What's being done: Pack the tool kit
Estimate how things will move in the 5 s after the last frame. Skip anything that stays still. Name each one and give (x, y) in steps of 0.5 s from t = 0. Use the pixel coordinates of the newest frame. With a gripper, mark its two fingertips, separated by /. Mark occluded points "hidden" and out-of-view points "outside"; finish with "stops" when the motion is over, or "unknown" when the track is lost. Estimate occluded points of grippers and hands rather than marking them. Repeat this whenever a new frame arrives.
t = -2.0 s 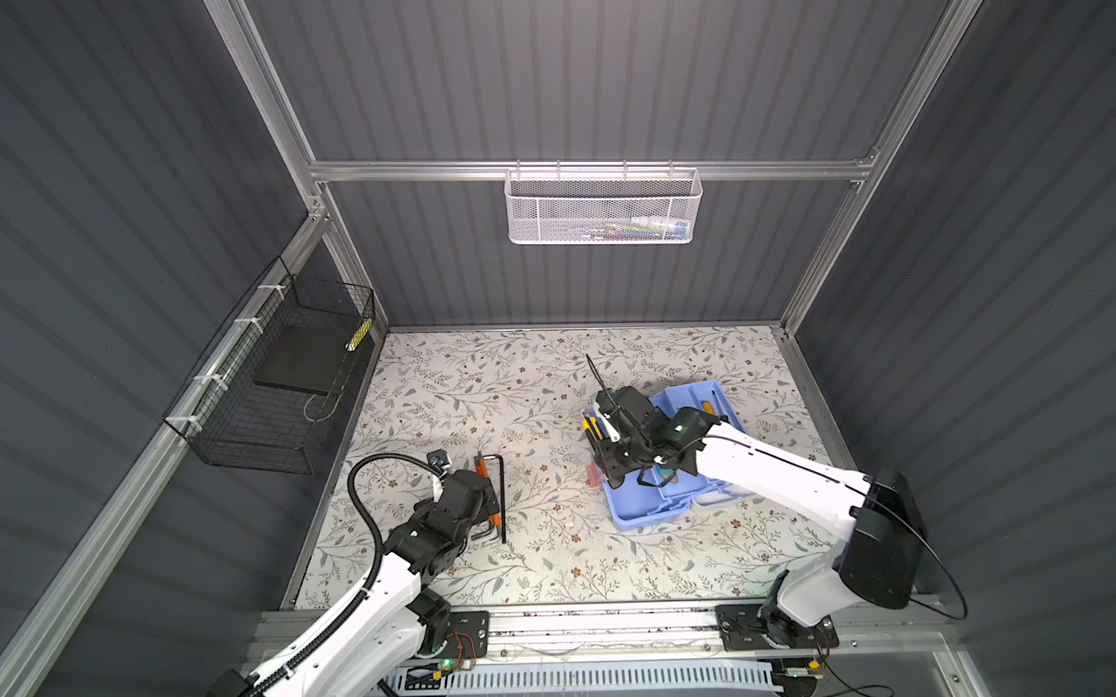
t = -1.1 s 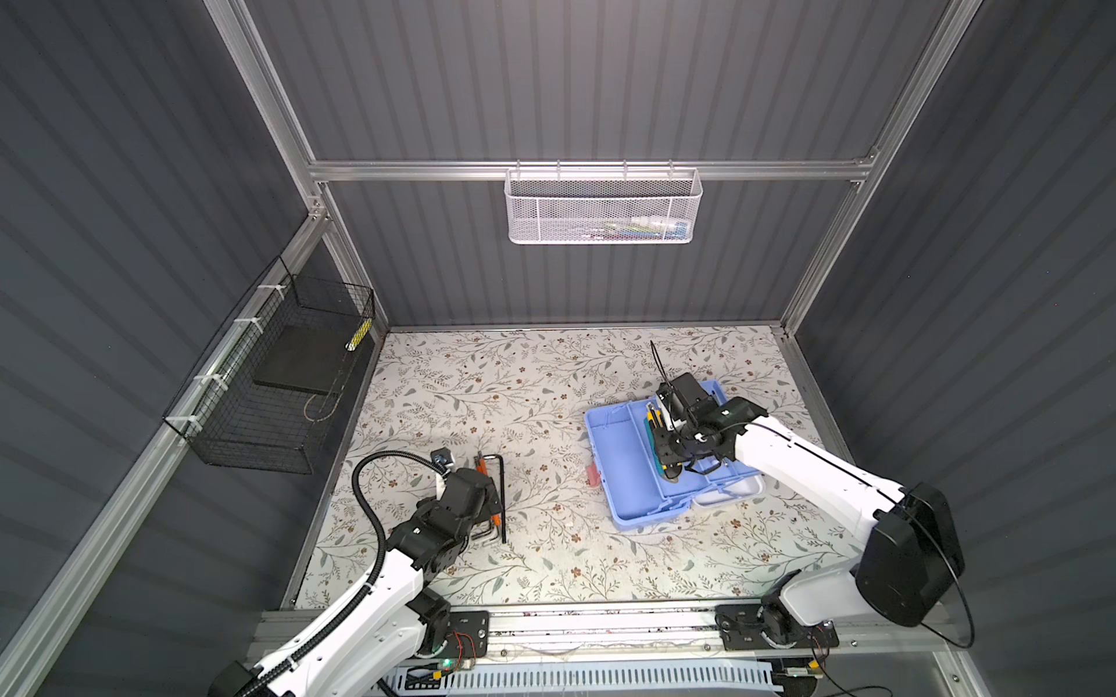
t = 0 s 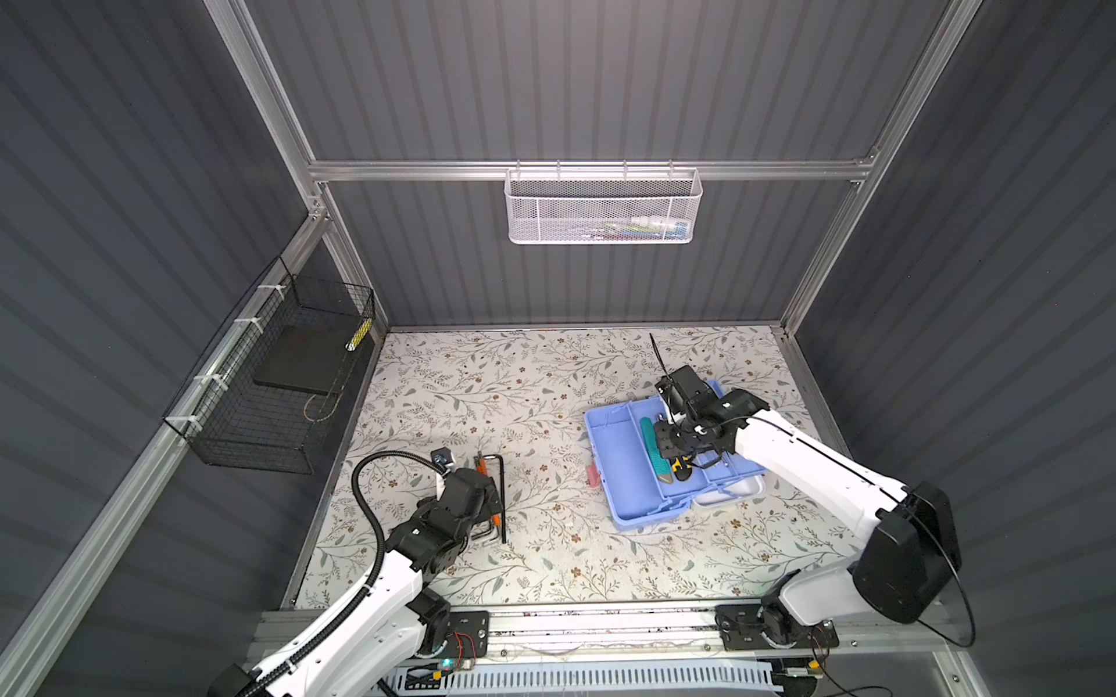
large black hex key: (500, 493) (500, 493) (500, 493) (500, 493) (514, 489) (524, 486) (526, 486) (527, 486) (527, 486) (529, 485) (540, 484)
orange hex key: (488, 493) (488, 493) (488, 493) hidden hidden hidden (514, 488) stops
red hex key: (483, 497) (483, 497) (483, 497) hidden hidden hidden (507, 493) stops
robot's left gripper: (444, 498)/(489, 484) (457, 493)/(501, 483) (464, 494)/(508, 487) (473, 504)/(515, 490) (499, 502)/(539, 493) (507, 491)/(548, 481) (442, 494)/(488, 476) (434, 503)/(481, 487) (438, 496)/(485, 480) stops
robot's right gripper: (661, 443)/(676, 441) (660, 433)/(677, 429) (678, 446)/(697, 441) (642, 452)/(655, 449) (620, 456)/(634, 453) (618, 449)/(633, 445) (564, 465)/(579, 459) (528, 469)/(541, 463) (520, 475)/(533, 467) (523, 476)/(533, 470) (532, 470)/(535, 468)

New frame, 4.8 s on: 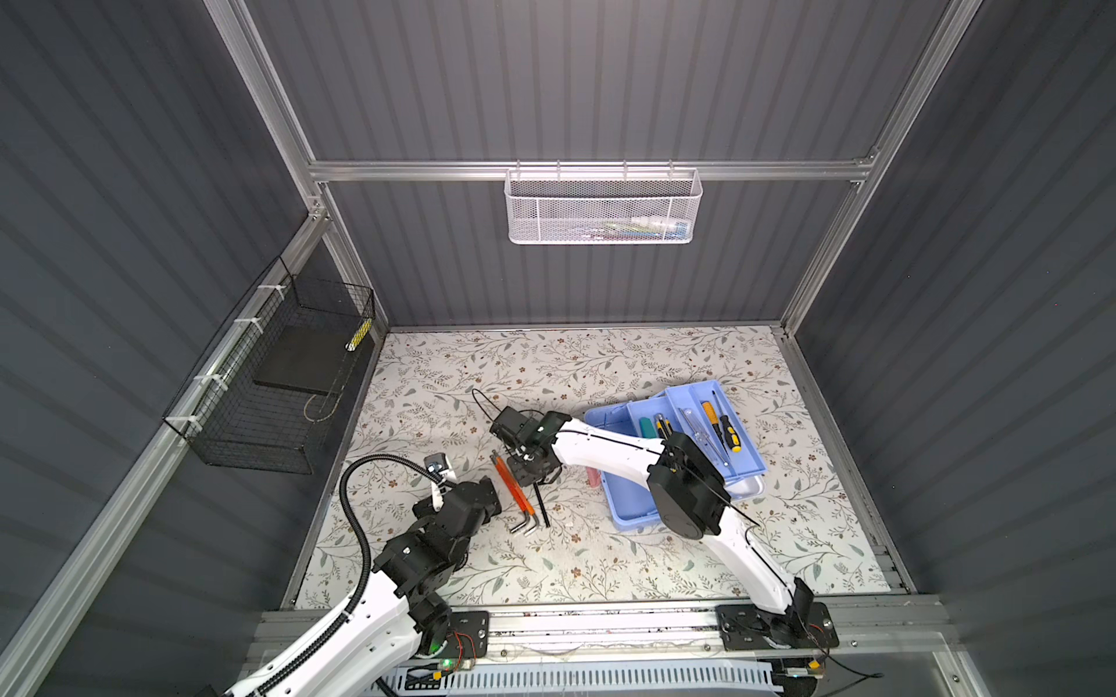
large black hex key: (532, 484) (553, 483) (556, 464) (616, 453) (627, 466) stops
robot's right gripper: (527, 473)/(532, 469) (543, 470)/(546, 468) (548, 447)/(551, 446) (608, 434)/(612, 433) (626, 446)/(629, 445) (618, 447)/(621, 446) (617, 451)/(621, 451) (612, 451)/(622, 449) (598, 431)/(612, 428) (533, 486)/(542, 480) (525, 507)/(533, 500)

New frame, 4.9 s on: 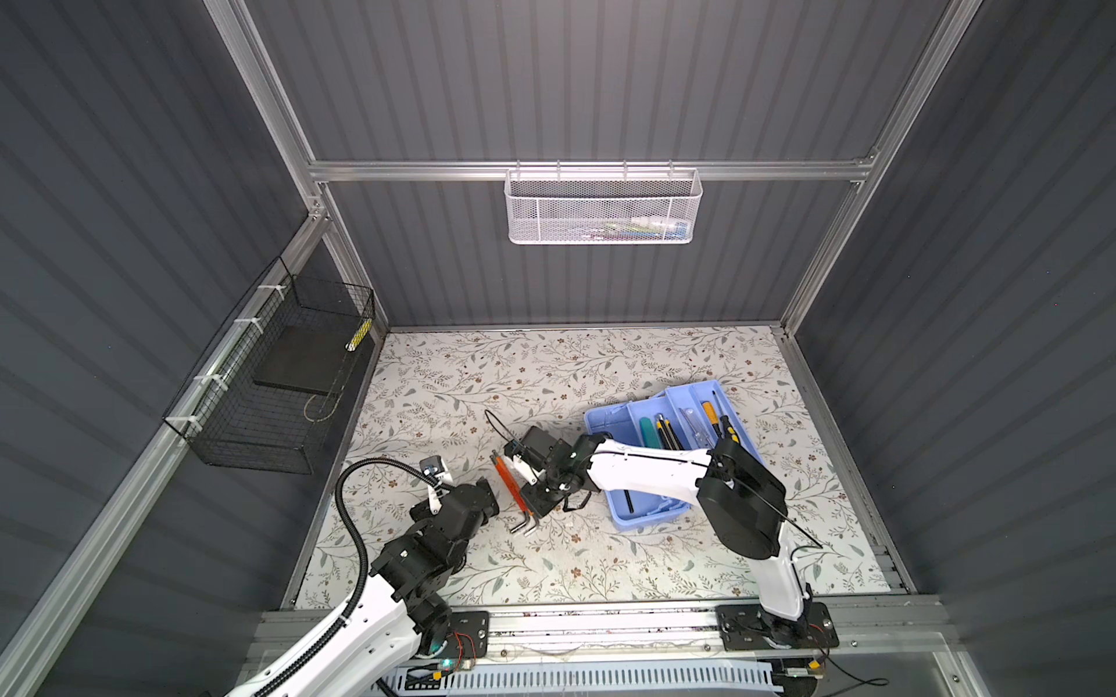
orange hex key: (514, 488) (514, 488) (514, 488) (517, 487) (530, 481) (567, 457) (606, 443) (628, 459) stops
robot's right gripper: (526, 506)/(534, 498) (527, 507)/(534, 501) (524, 507)/(531, 501) (523, 496)/(528, 492) (532, 494)/(535, 491) (560, 465)/(564, 463) (620, 449)/(625, 447) (631, 462)/(636, 460) (629, 467)/(633, 465) (624, 466)/(634, 462) (611, 437)/(627, 432)

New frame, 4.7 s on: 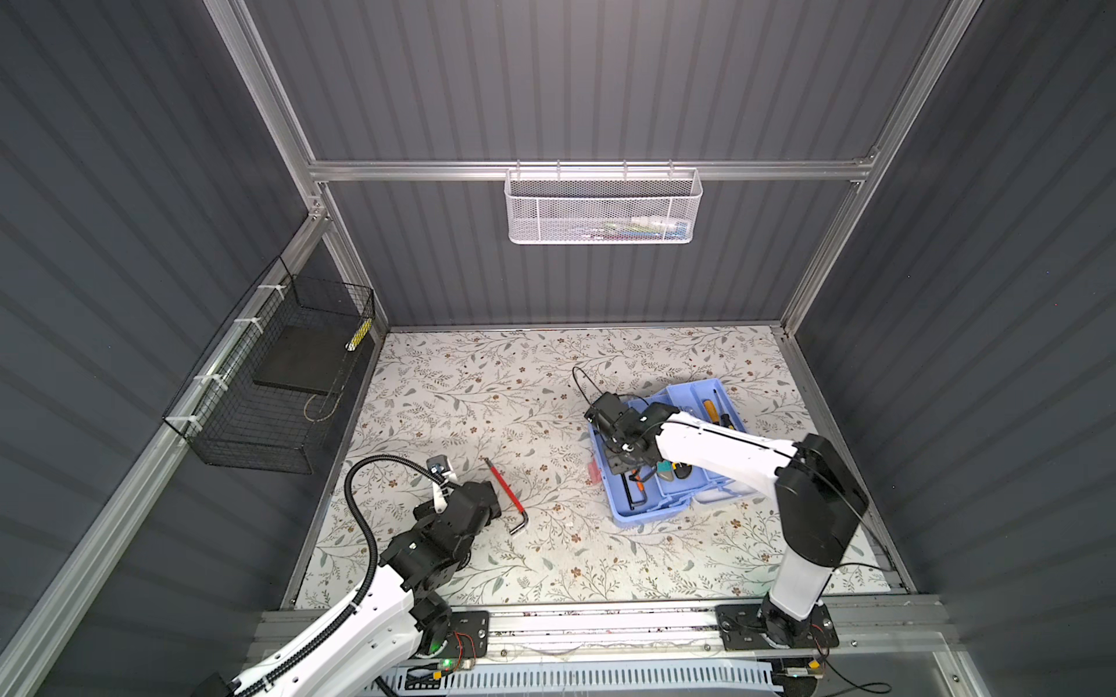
red hex key: (507, 493) (507, 493) (507, 493) (507, 493) (507, 493) (508, 493) (515, 489) (526, 483) (528, 477) (532, 476) (570, 458)
robot's right gripper: (620, 456)/(634, 452) (599, 446)/(615, 439) (563, 492)/(576, 481) (516, 502)/(527, 491) (506, 499)/(518, 487) (505, 499)/(516, 488) (512, 490)/(516, 486) (520, 486)/(524, 483) (524, 480)/(528, 478) (530, 476)/(534, 474) (569, 456)/(573, 453)

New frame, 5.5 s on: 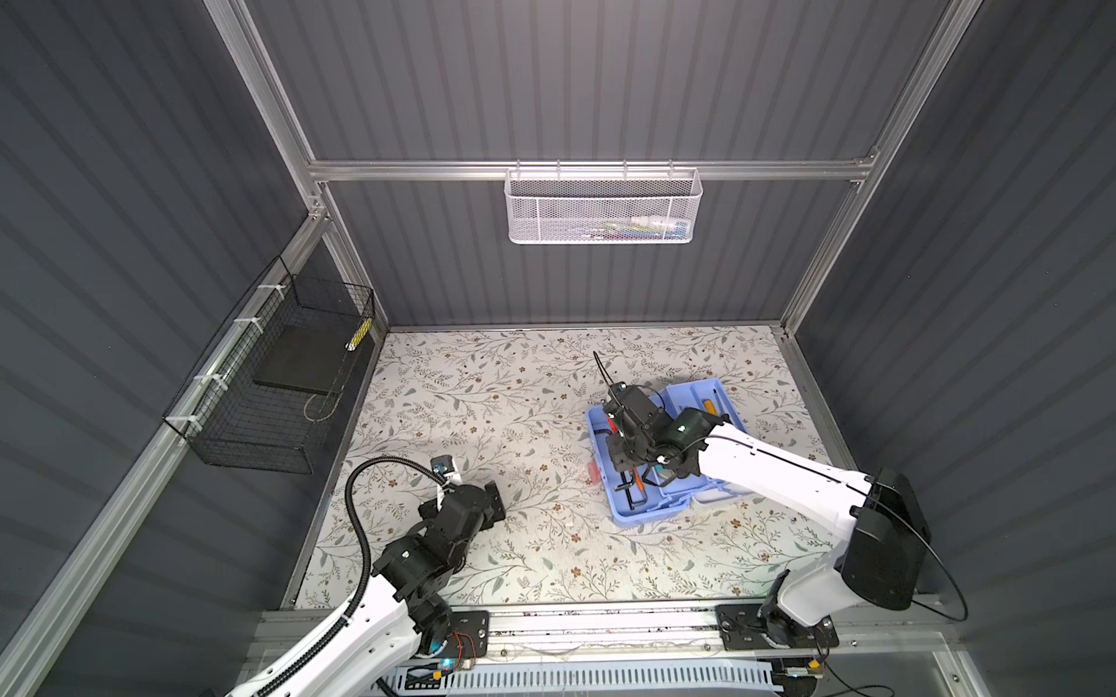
red hex key: (624, 451) (628, 465) (619, 470) (615, 471) (614, 472) (614, 472) (614, 472) (614, 472) (614, 472) (614, 472) (602, 472)
robot's left gripper: (448, 497)/(494, 485) (448, 498)/(494, 486) (448, 499)/(494, 487) (450, 497)/(496, 485) (482, 474)/(527, 466) (551, 453)/(593, 453) (563, 452)/(605, 453) (516, 457)/(558, 452) (543, 443)/(585, 441) (564, 452)/(605, 453) (538, 454)/(580, 452)
robot's right gripper: (618, 446)/(623, 444) (623, 458)/(627, 456) (616, 465)/(620, 463) (613, 471)/(617, 469) (610, 459)/(620, 455) (682, 427)/(699, 426) (708, 452)/(727, 454) (717, 446)/(735, 451) (740, 434)/(757, 442) stops

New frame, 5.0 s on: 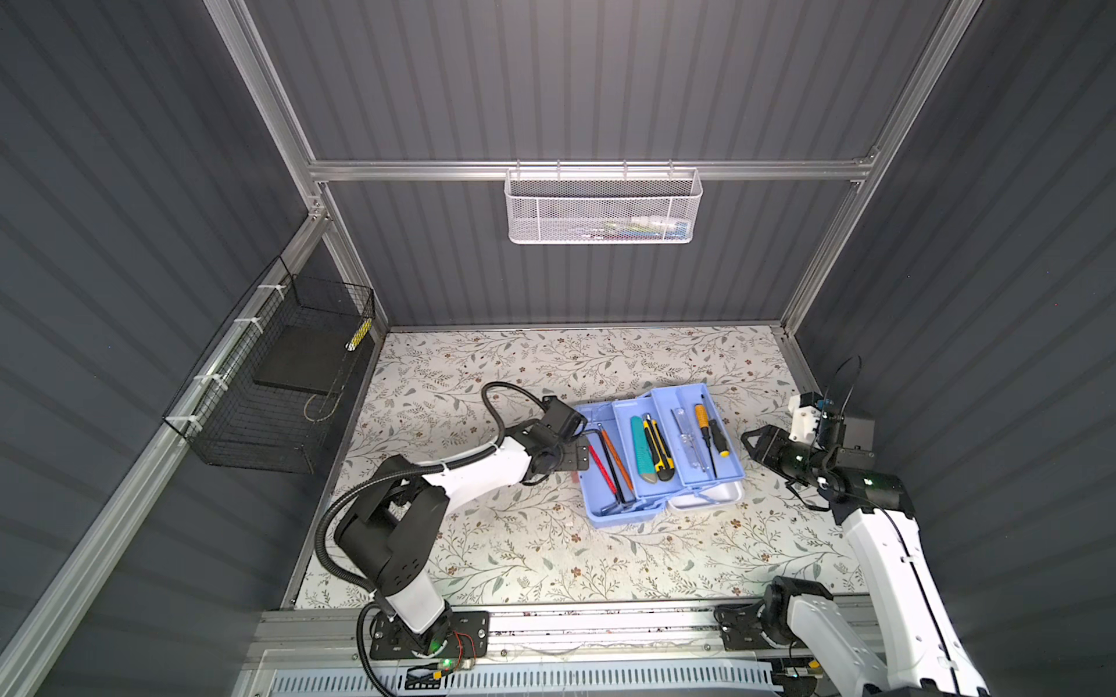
yellow and black utility knife: (659, 448) (647, 449) (634, 451) (630, 451) (630, 451) (625, 450) (617, 449) (612, 448) hidden hidden hidden
large black hex key: (607, 465) (597, 466) (587, 467) (582, 467) (582, 467) (582, 467) (581, 467) (581, 467) hidden hidden hidden
orange hex key: (617, 465) (606, 466) (596, 467) (591, 467) (591, 467) hidden hidden hidden hidden hidden hidden
red hex key: (602, 472) (590, 471) (578, 471) (574, 470) (574, 470) (574, 470) (574, 470) (574, 470) hidden hidden hidden
blue toolbox with white lid: (657, 455) (646, 456) (634, 458) (630, 458) (630, 458) (630, 457) (630, 454) (626, 452) (617, 451) (605, 450) (596, 451)
robot's left gripper: (538, 454)/(580, 452) (506, 444)/(550, 441) (513, 452)/(516, 452) (541, 456)/(542, 456) (551, 458)/(552, 458) (552, 460)/(553, 460) (552, 461)/(553, 461) (550, 462)/(551, 462) (550, 464)/(551, 464) (548, 468)/(549, 468) (543, 476)/(544, 476)
robot's right gripper: (743, 436)/(759, 446) (732, 439)/(744, 448) (722, 448)/(723, 449) (700, 456)/(700, 456) (695, 449)/(695, 450) (696, 444)/(696, 444) (699, 438)/(700, 438) (684, 423)/(685, 423) (658, 419)/(659, 420) (625, 421)/(626, 422) (584, 430)/(585, 430)

